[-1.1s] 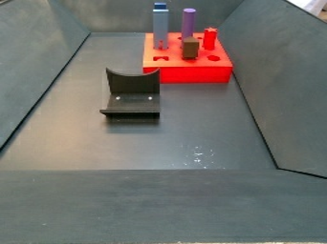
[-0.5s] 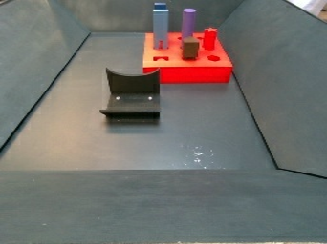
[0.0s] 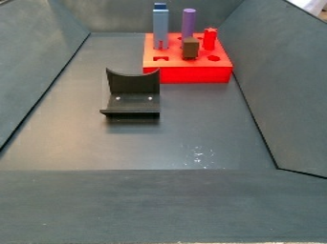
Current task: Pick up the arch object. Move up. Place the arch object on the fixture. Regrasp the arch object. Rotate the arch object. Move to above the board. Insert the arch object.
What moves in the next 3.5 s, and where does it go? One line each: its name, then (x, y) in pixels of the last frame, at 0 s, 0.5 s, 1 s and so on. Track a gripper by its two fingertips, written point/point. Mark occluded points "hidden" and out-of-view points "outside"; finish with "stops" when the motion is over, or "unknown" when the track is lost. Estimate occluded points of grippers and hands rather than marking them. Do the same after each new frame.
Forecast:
blue arch-shaped peg: hidden hidden (172, 5) (166, 16) (161, 26) (161, 33) (161, 39) (161, 39)
gripper: outside outside outside (155, 18)/(170, 17) (153, 25)/(168, 24) (153, 31)/(168, 30) (153, 37)/(168, 37) (153, 37)/(168, 37)

